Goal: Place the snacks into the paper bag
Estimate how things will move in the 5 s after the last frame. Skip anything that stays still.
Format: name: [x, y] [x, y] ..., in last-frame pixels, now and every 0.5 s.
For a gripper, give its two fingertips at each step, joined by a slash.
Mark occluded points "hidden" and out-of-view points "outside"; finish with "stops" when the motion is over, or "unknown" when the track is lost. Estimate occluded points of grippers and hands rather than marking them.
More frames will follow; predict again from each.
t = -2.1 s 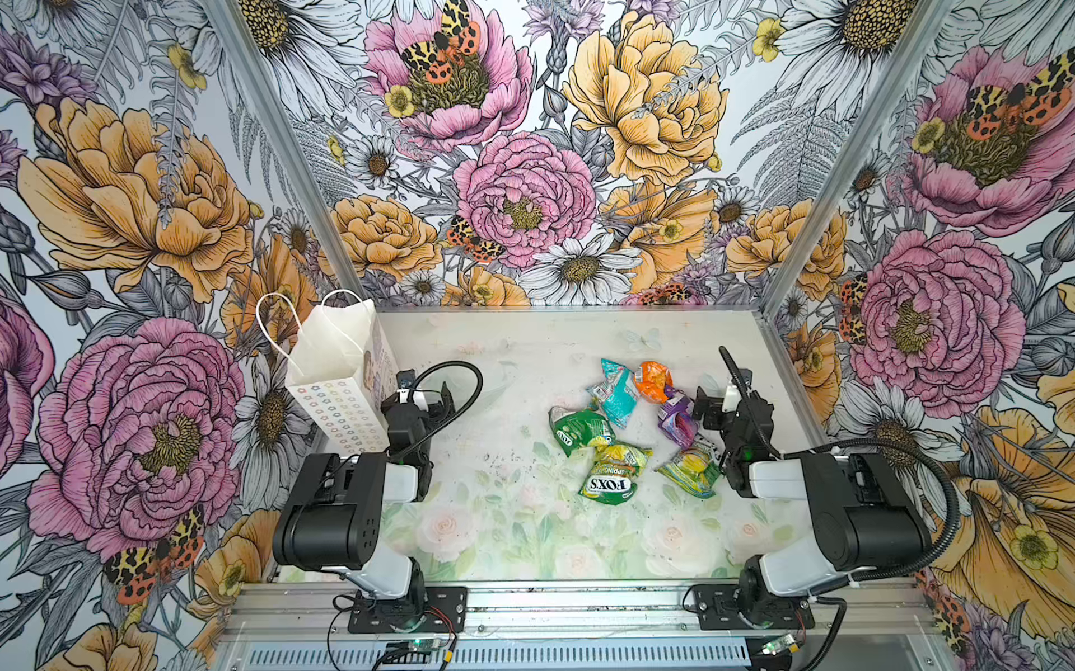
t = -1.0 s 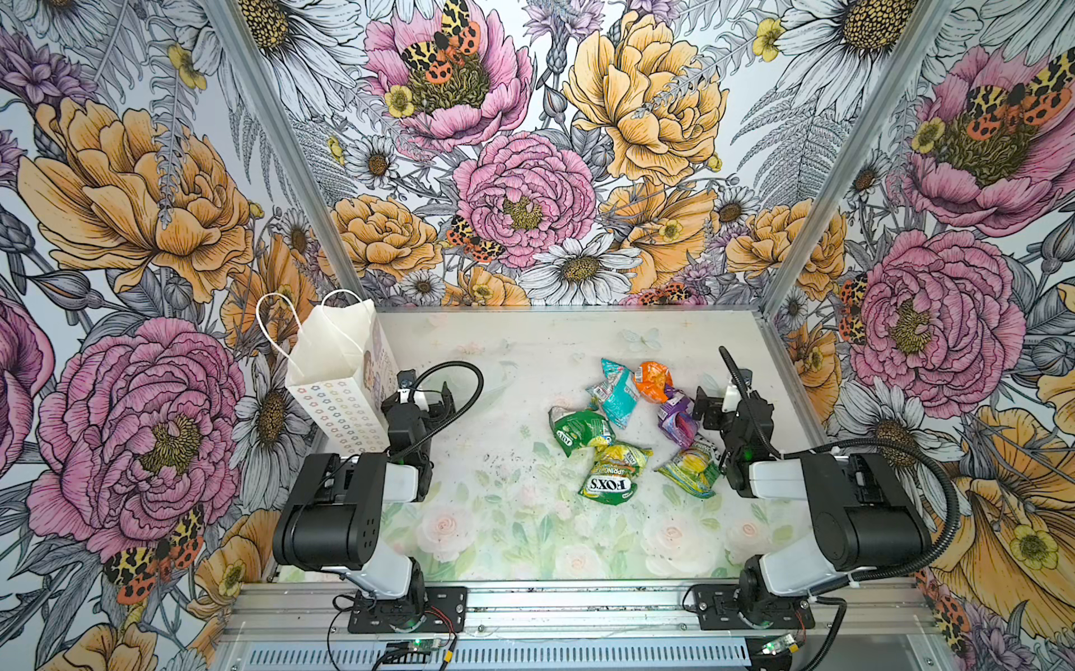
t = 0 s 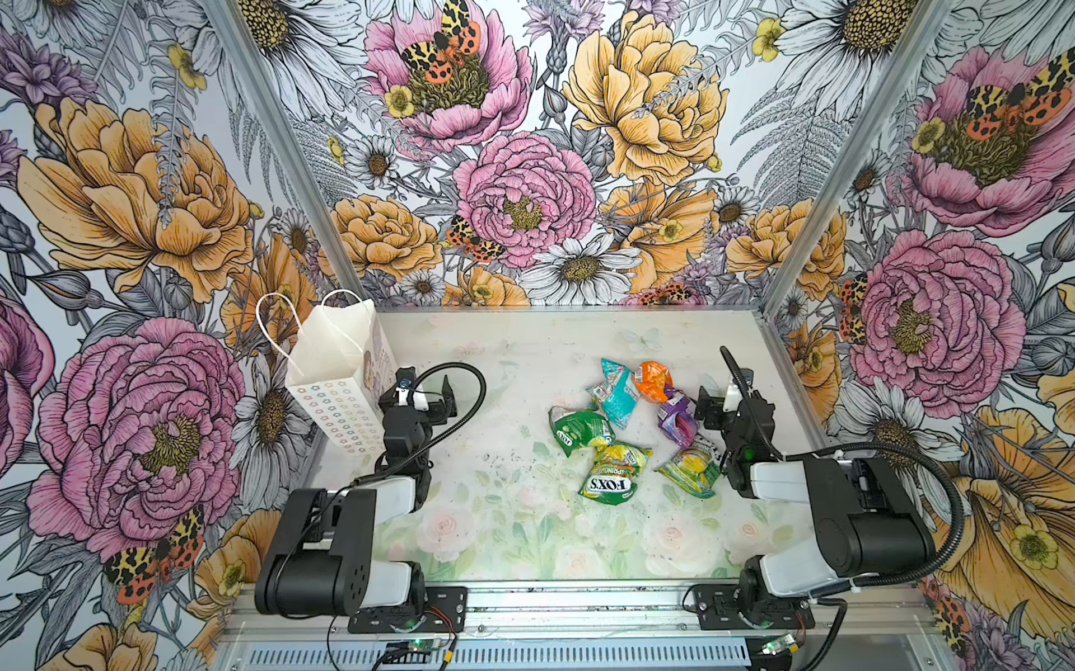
robot's left gripper: [404, 382]/[446, 378] [362, 375]/[407, 358] [333, 381]/[379, 356] [291, 365]/[338, 329] [256, 377]/[308, 338] [256, 387]/[307, 352] [266, 390]/[312, 356] [280, 399]/[323, 367] [284, 399]/[324, 368] [285, 391]/[322, 362] [292, 387]/[327, 357]
robot's right gripper: [702, 389]/[743, 393] [702, 364]/[743, 367] [675, 371]/[715, 372] [665, 374]/[705, 374] [662, 377]/[702, 377] [657, 378]/[697, 377] [647, 379]/[687, 377] [640, 382]/[679, 379] [633, 384]/[671, 380] stops

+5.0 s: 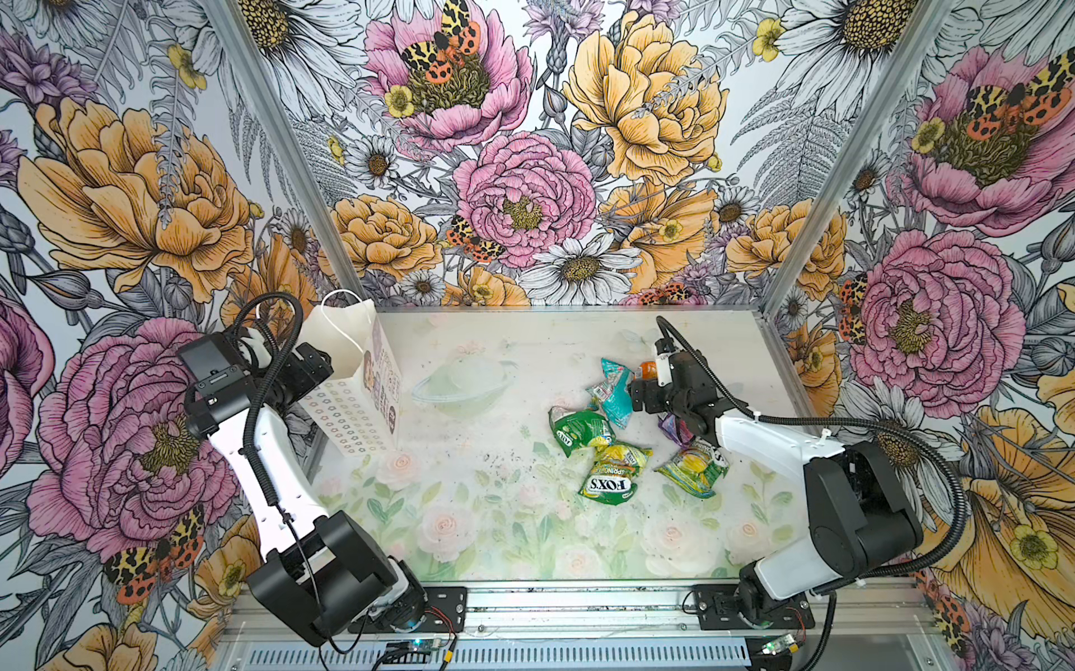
white patterned paper bag: [343, 377] [349, 377] [355, 377] [365, 375] stops
robot's left gripper: [292, 387]/[327, 357] [311, 392]/[342, 360] [323, 395]/[351, 363] [337, 393]/[362, 360] [346, 392]/[370, 360] [333, 394]/[360, 360] [306, 374]/[340, 339] [300, 383]/[336, 347] stops
robot's right gripper: [628, 388]/[666, 383] [628, 389]/[665, 384] [628, 391]/[665, 386] [628, 391]/[665, 386] [627, 392]/[664, 387] [626, 394]/[663, 388] [624, 394]/[661, 388] [615, 390]/[652, 383] [600, 391]/[636, 383] stops

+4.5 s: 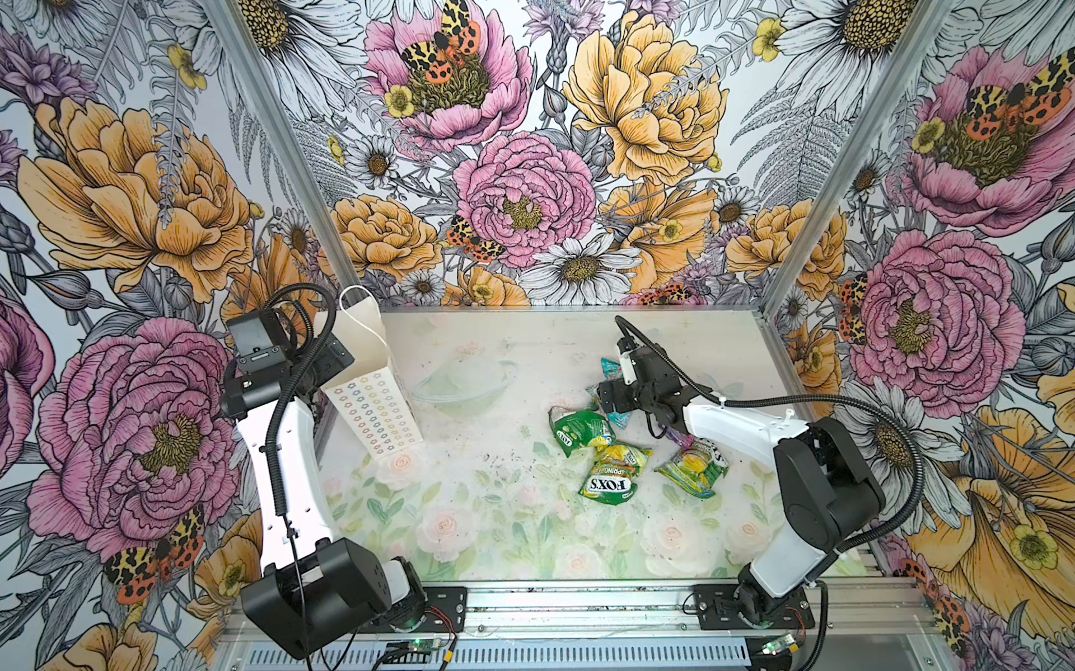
robot's left gripper: [300, 379]/[340, 349] [301, 378]/[338, 352] [304, 376]/[339, 352] [306, 377]/[338, 355] [310, 372]/[336, 355] [312, 371]/[338, 354] [314, 373]/[338, 357] [316, 371]/[336, 358] [321, 368]/[331, 362] [325, 365]/[327, 364] [330, 363]/[330, 363]

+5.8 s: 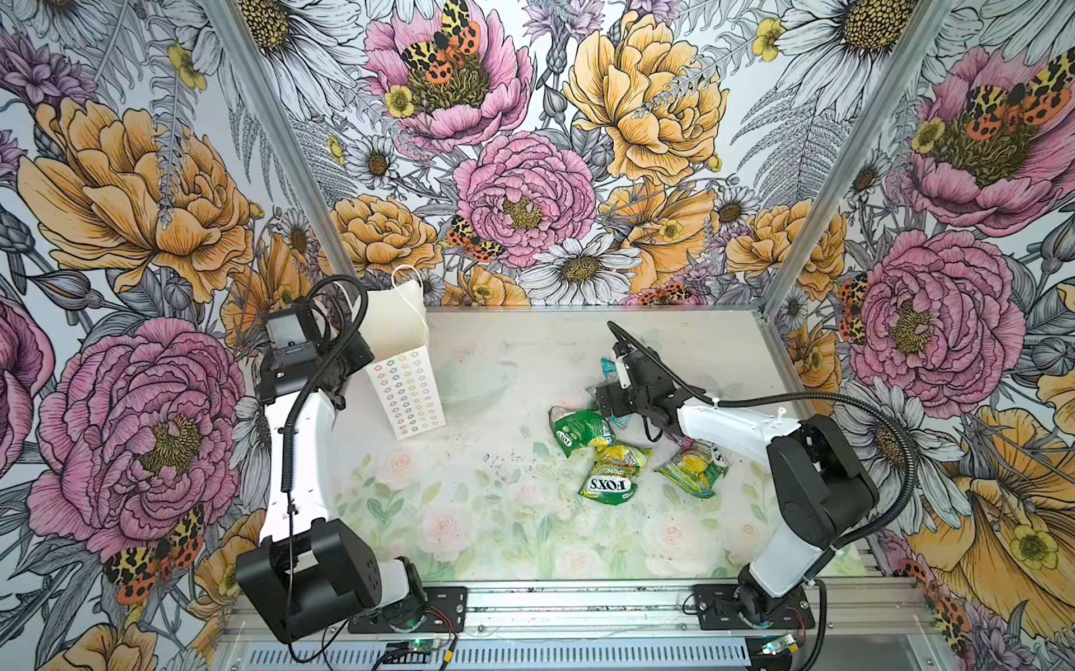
white patterned paper bag: [398, 357] [433, 341] [471, 339] [491, 340] [498, 342] [507, 345] [512, 348] stops
robot's left gripper: [362, 347]/[362, 347] [395, 332]/[395, 332] [443, 327]/[443, 327] [459, 324]/[459, 324] [466, 323]/[466, 323] [472, 328]/[472, 328] [479, 329]/[479, 329] stops
robot's right gripper: [597, 396]/[633, 386] [605, 403]/[642, 393] [608, 400]/[646, 391] [606, 399]/[644, 391] [588, 400]/[623, 392] [599, 413]/[632, 393] [601, 415]/[634, 396] [596, 429]/[615, 397] [577, 423]/[588, 388] [571, 439]/[578, 404] [569, 439]/[575, 404]

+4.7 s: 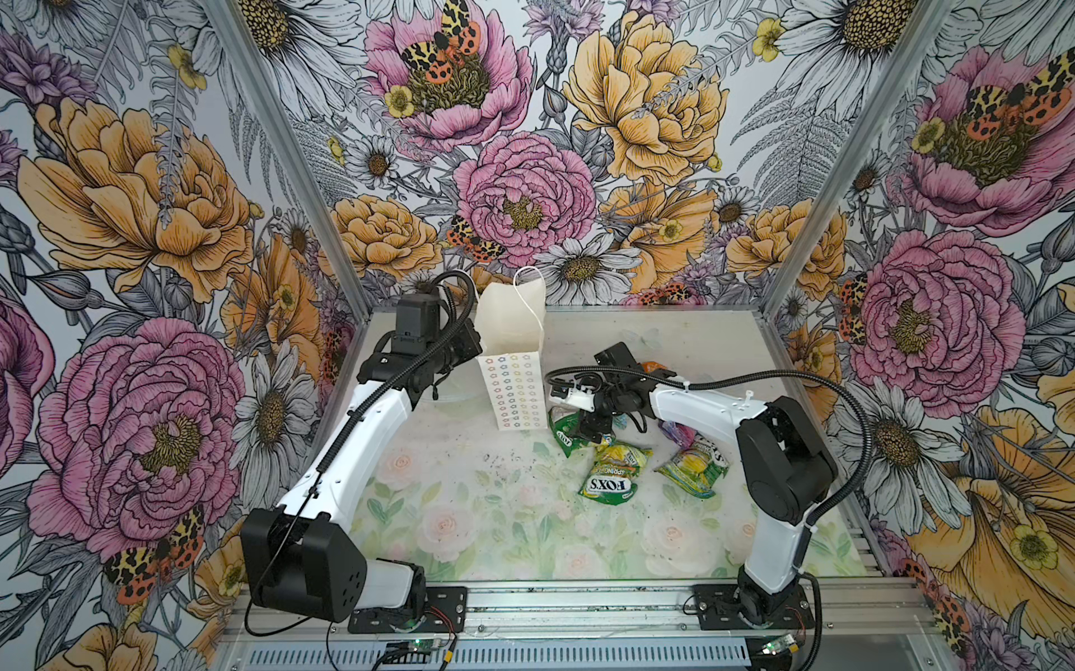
green snack packet: [581, 431] [580, 433] [582, 431] [585, 427] [572, 390] [548, 329] [524, 269] [513, 260] [505, 260] stops
robot's right gripper: [569, 434]/[574, 399] [571, 438]/[576, 404] [576, 434]/[581, 411] [579, 421]/[580, 419] [590, 392]/[591, 391] [598, 311]/[598, 311] [549, 243]/[550, 243] [507, 267]/[507, 268] [514, 248]/[515, 248] [507, 249]/[507, 249] [504, 253]/[504, 254]

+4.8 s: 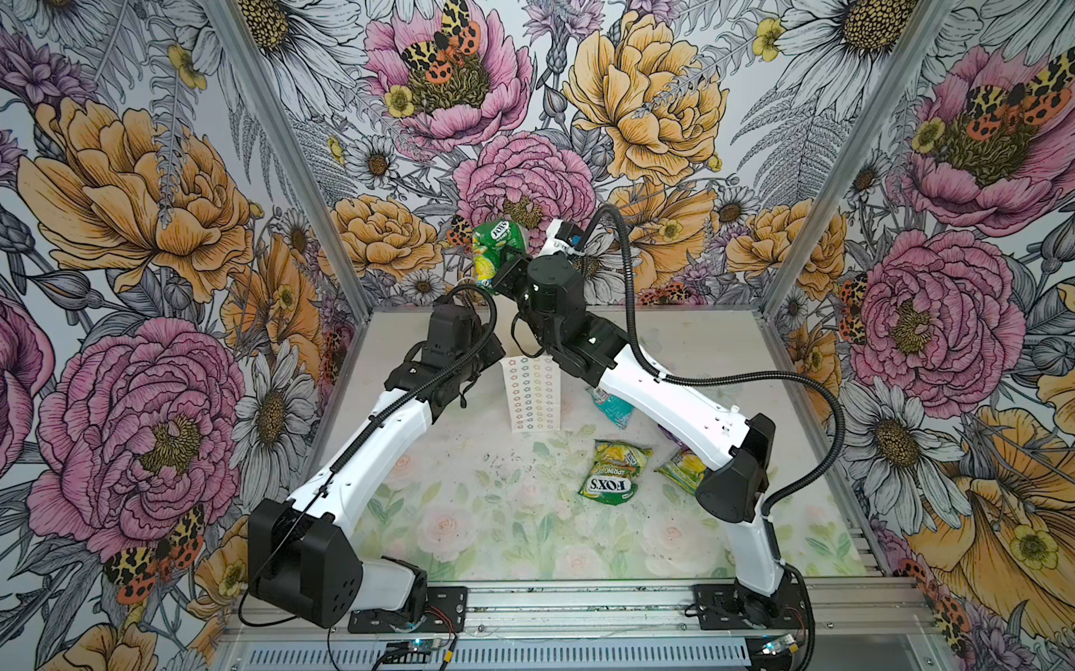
green snack packet: [497, 255] [503, 271] [516, 283] [522, 287] [516, 289] [514, 287] [519, 297] hidden hidden hidden hidden
robot's right gripper: [505, 251]/[505, 251] [508, 259]/[508, 259] [525, 282]/[526, 282] [535, 281]/[536, 281] [528, 283]/[528, 283] [527, 282]/[527, 282] [528, 289]/[532, 290] [526, 278]/[538, 282] [525, 271]/[539, 275] [538, 259]/[571, 255] [585, 369]/[614, 334]

